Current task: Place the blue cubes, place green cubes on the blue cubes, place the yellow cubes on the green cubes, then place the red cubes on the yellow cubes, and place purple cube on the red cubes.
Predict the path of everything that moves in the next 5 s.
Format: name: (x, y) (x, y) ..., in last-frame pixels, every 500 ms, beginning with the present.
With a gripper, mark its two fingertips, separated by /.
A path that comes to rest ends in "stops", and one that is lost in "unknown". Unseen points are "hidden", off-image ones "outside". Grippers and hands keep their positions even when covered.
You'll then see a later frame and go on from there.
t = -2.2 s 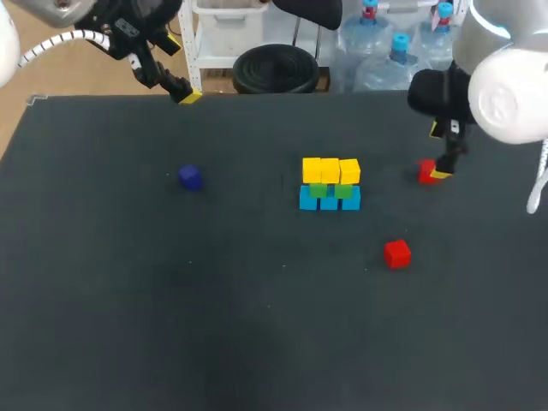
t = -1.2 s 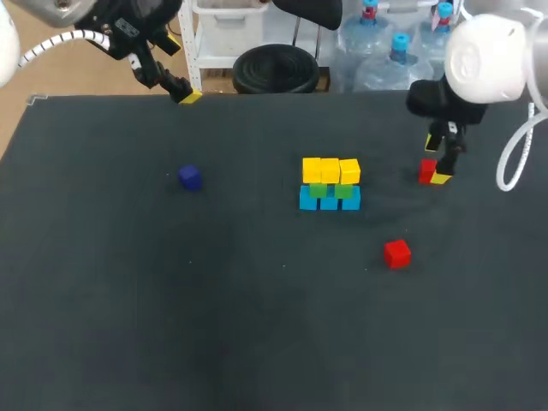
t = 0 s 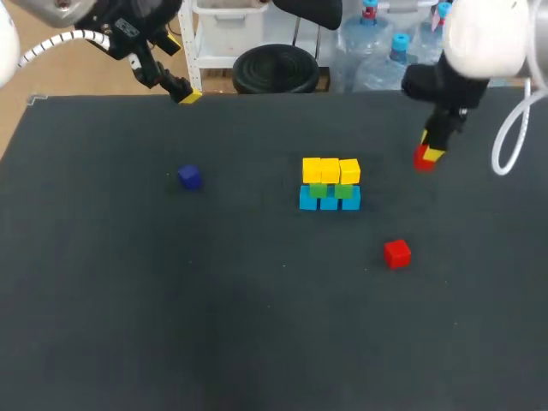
red cube: (424, 158) (413, 119) (380, 130) (354, 142) (342, 151) (339, 157) stops
robot's right gripper: (430, 160)/(428, 150) (419, 120)/(416, 109) (390, 127)/(387, 116) (356, 141)/(352, 129) (347, 152)/(344, 140) (344, 158)/(341, 147) stops

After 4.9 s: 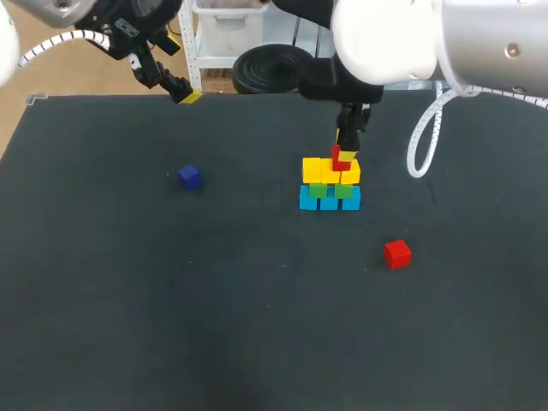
robot's right gripper: (346, 158)/(344, 147) (348, 166)/(344, 133) (377, 140)/(377, 105) (418, 168)/(407, 129) (435, 216)/(415, 173) (421, 253)/(402, 209) (419, 276)/(398, 234) (408, 265)/(399, 248) (401, 250)/(401, 250) (410, 265)/(398, 245) (414, 281)/(392, 242)

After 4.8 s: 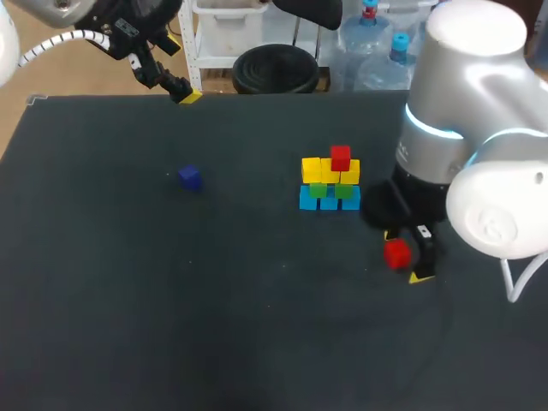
red cube: (397, 253) (397, 262) (388, 257) (364, 260) (340, 263) (322, 268) (313, 274) stops
robot's right gripper: (414, 277)/(393, 239) (405, 271)/(392, 251) (391, 262)/(382, 248) (365, 263)/(354, 250) (336, 265)/(324, 252) (332, 273)/(317, 258) (347, 265)/(318, 227) (441, 224)/(413, 188) (512, 149)/(504, 112) (509, 117)/(519, 82) (507, 125)/(534, 89)

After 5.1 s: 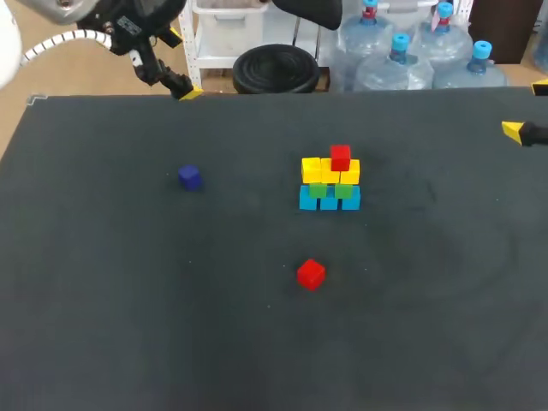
red cube: (312, 275) (312, 275) (312, 275) (312, 275) (312, 275) (311, 275) (311, 276) (308, 270) (269, 231) (252, 166) (278, 147)
robot's left gripper: (178, 45)/(194, 92) (200, 92)/(218, 141) (236, 173)/(258, 216) (277, 221)/(307, 254) (293, 240)/(324, 274) (301, 258)/(332, 291) (297, 262)/(327, 295) (305, 267)/(314, 279) (272, 230)/(274, 244) (247, 147)/(242, 160) (280, 137)/(276, 147)

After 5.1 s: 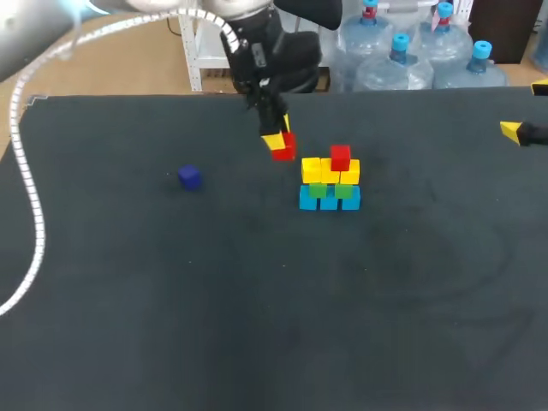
red cube: (283, 146) (302, 149) (310, 152) (317, 152) (321, 153) (321, 154) stops
robot's left gripper: (283, 135)/(279, 145) (302, 139)/(299, 147) (311, 141)/(309, 149) (314, 143)/(313, 150) (319, 142)/(319, 150) (319, 144)/(319, 152) (320, 147)/(320, 155) (321, 146)/(321, 159) (311, 124)/(312, 148) (241, 107)/(257, 127) (191, 126)/(215, 148)

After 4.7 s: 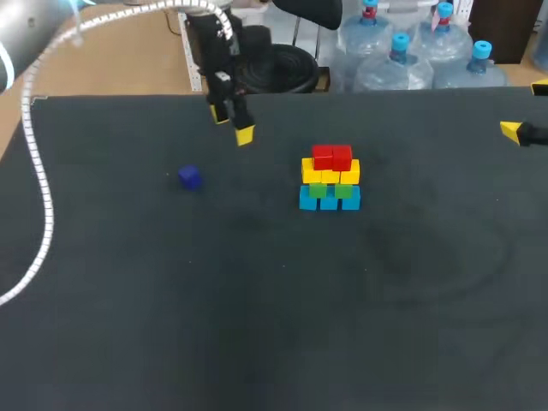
purple cube: (190, 177) (190, 177) (190, 177) (190, 177) (195, 173) (199, 168) (204, 164) (242, 116) (284, 112) (324, 117) (337, 131)
robot's left gripper: (225, 119)/(245, 139) (167, 139)/(193, 164) (166, 147)/(191, 178) (175, 155)/(193, 180) (184, 163)/(194, 180) (185, 169)/(195, 186) (200, 154)/(204, 166) (238, 98)/(238, 110) (287, 98)/(286, 111) (323, 104)/(325, 116) (337, 118)/(338, 131)

